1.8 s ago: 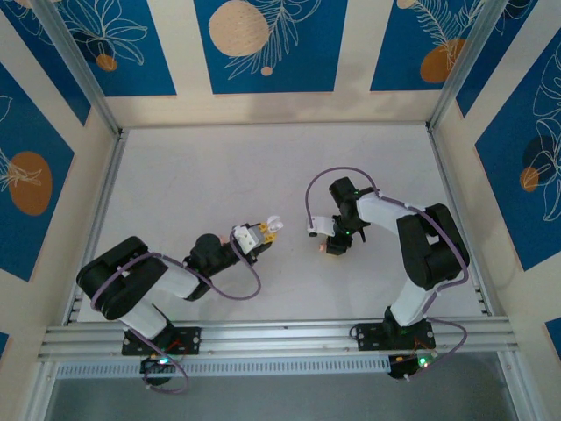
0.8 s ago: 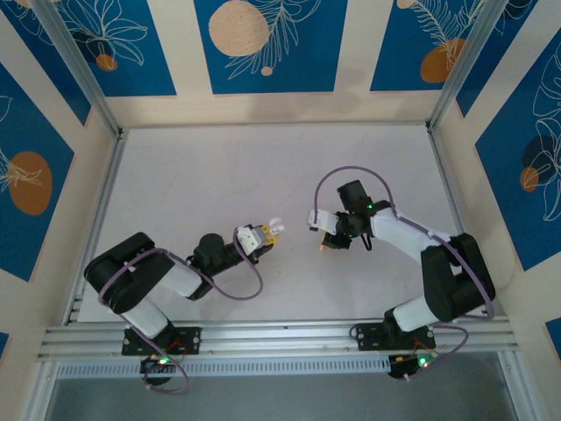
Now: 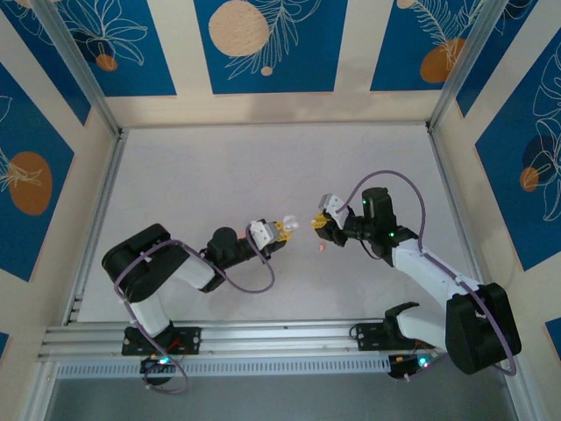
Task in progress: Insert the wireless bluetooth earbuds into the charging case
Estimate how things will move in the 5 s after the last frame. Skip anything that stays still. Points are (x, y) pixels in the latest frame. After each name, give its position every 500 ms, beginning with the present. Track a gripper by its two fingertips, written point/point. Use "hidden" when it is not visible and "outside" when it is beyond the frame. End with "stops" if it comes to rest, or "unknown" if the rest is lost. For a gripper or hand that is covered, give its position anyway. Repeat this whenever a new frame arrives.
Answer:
white round charging case: (289, 224) (292, 222) (294, 217) (293, 214) (293, 212) stops
white earbud: (312, 222) (307, 210) (302, 208) (298, 207) stops
robot's left gripper: (288, 228)/(290, 232) (291, 227)/(293, 231) (294, 221)/(296, 225) (294, 218)/(296, 222) stops
robot's right gripper: (312, 225)/(315, 219) (306, 212)/(308, 207) (299, 210)/(301, 205) (295, 211)/(297, 206) (295, 210)/(297, 205) (296, 212)/(298, 206) (296, 214)/(299, 204) (300, 213)/(306, 198) (303, 206)/(309, 201) (299, 217)/(305, 214) (299, 216)/(304, 214)

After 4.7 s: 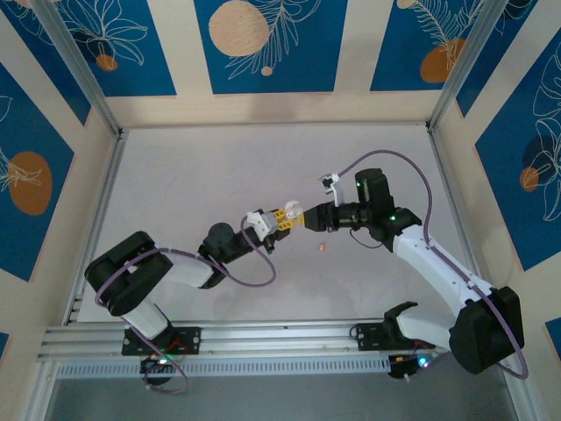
white round charging case: (293, 210) (293, 210) (292, 209) (294, 211) (298, 218) (300, 222) (300, 222) (301, 224) (302, 227) (303, 230) (307, 224)
robot's left gripper: (292, 215)/(294, 218) (292, 214)/(294, 218) (292, 215)/(294, 219) (292, 214)/(294, 218) (298, 224)/(299, 229) (299, 227)/(301, 231) (300, 225)/(301, 230) (300, 225)/(301, 229) (301, 229)/(302, 233) (302, 230)/(303, 235) (297, 218)/(303, 239)
robot's right gripper: (298, 218)/(305, 216) (299, 215)/(305, 213) (301, 213)/(307, 211) (303, 206)/(310, 203) (305, 207)/(309, 203) (302, 211)/(303, 207) (301, 215)/(302, 212) (312, 219)/(314, 207) (312, 236)/(312, 219) (307, 235)/(306, 226) (312, 227)/(312, 221)

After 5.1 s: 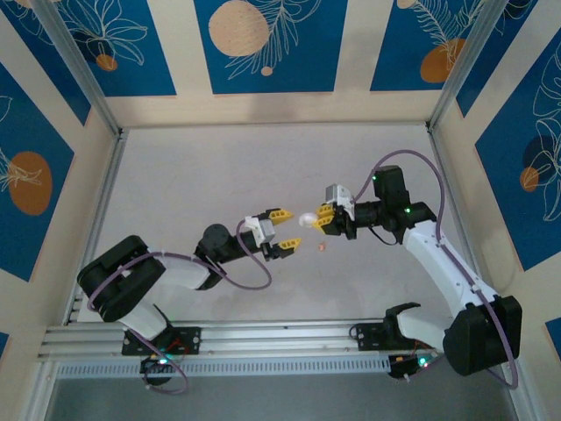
white round charging case: (309, 220) (319, 211) (327, 212) (332, 218) (337, 222) stops
pink charging case: hidden hidden hidden hidden (246, 240) (246, 240) (246, 240) (246, 240) (249, 241) (253, 241) (258, 242)
robot's left gripper: (294, 217)/(301, 237) (270, 210)/(284, 225) (263, 212)/(279, 224) (246, 228)/(257, 244) (233, 231)/(242, 249) (231, 233)/(237, 252) (237, 235)/(241, 254) (240, 232)/(244, 251) (240, 230)/(243, 245) (242, 234)/(244, 246) (254, 240)/(255, 251)
robot's right gripper: (314, 223)/(314, 218) (323, 210)/(325, 208) (330, 213)/(333, 213) (336, 216)/(338, 217) (339, 220)/(345, 222) (343, 210)/(352, 211) (330, 204)/(339, 204) (325, 202)/(334, 200) (324, 202)/(334, 199) (329, 203)/(339, 196) (328, 220)/(337, 203)

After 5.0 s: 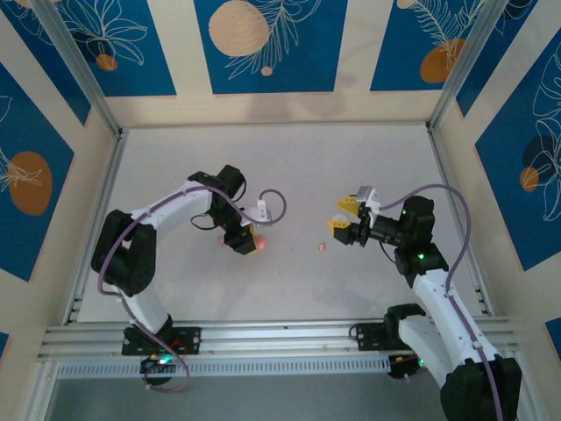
pink charging case: (258, 242) (263, 248) (266, 253) (267, 254) (267, 254) (267, 252) (284, 236) (292, 228) (292, 225) (290, 217) (288, 220)
robot's left gripper: (254, 241)/(255, 251) (261, 248)/(261, 258) (264, 252)/(263, 262) (265, 252)/(263, 263) (265, 252)/(263, 263) (265, 249)/(263, 266) (270, 224)/(269, 251) (274, 216)/(277, 242) (279, 213)/(282, 238) (277, 210)/(281, 238) (281, 212)/(284, 238)
robot's right gripper: (328, 220)/(336, 204) (304, 256)/(304, 239) (286, 258)/(283, 244) (275, 255)/(271, 243) (269, 257)/(266, 248) (269, 254)/(267, 249) (289, 238)/(289, 232) (298, 229)/(298, 224) (297, 227)/(298, 222) (293, 216)/(296, 214) (292, 223)/(294, 221)

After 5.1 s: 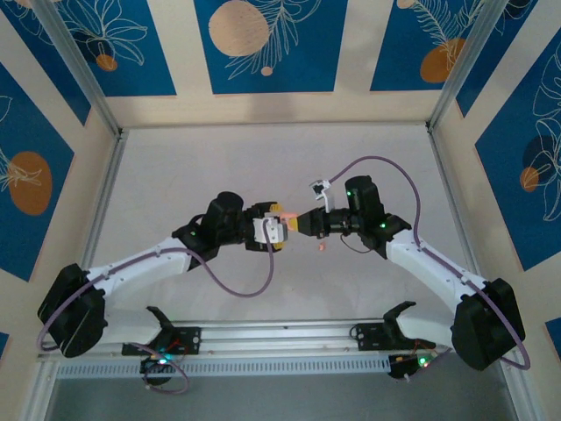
pink charging case: (288, 221) (287, 221) (287, 222) (291, 220) (295, 218) (299, 217) (298, 216) (297, 216) (310, 225) (318, 235) (300, 240)
robot's left gripper: (282, 212)/(285, 238) (287, 214)/(288, 233) (289, 215)/(291, 230) (300, 213)/(302, 229) (304, 212)/(306, 228) (300, 210)/(303, 225) (299, 210)/(302, 225) (298, 206)/(303, 226) (282, 192)/(298, 221) (236, 194)/(264, 212) (197, 195)/(228, 204)
robot's right gripper: (291, 223)/(294, 221) (289, 225)/(292, 224) (289, 223)/(297, 220) (307, 216)/(310, 218) (302, 223)/(298, 220) (300, 217)/(306, 215) (298, 219)/(304, 217) (300, 217)/(304, 216) (314, 212)/(318, 213) (322, 234)/(327, 233) (300, 240)/(305, 236)

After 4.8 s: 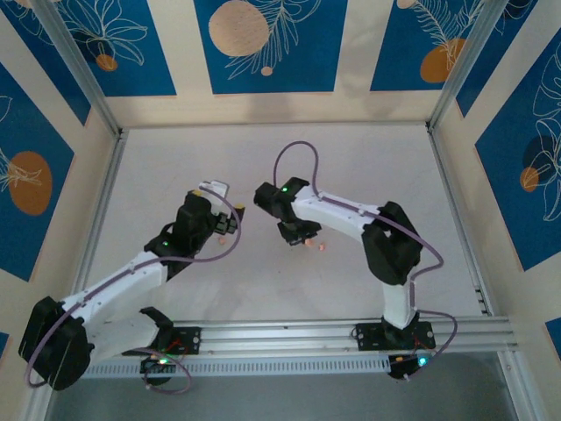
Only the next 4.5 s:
pink charging case: (302, 239) (296, 243) (296, 245) (296, 245) (296, 245) (296, 239) (291, 224) (279, 213) (269, 213) (267, 214)
robot's left gripper: (206, 194)/(237, 204) (193, 196)/(225, 205) (191, 198)/(223, 206) (192, 198)/(224, 207) (192, 200)/(224, 208) (197, 201)/(226, 209) (233, 207)/(253, 221) (257, 211)/(272, 231) (256, 202)/(272, 220) (266, 208)/(273, 217)
robot's right gripper: (304, 237)/(310, 234) (292, 244)/(301, 238) (275, 250)/(296, 238) (282, 242)/(307, 236) (285, 248)/(307, 241) (289, 247)/(304, 243) (284, 213)/(299, 214) (274, 210)/(286, 213) (266, 212)/(276, 213) (263, 212)/(274, 213)

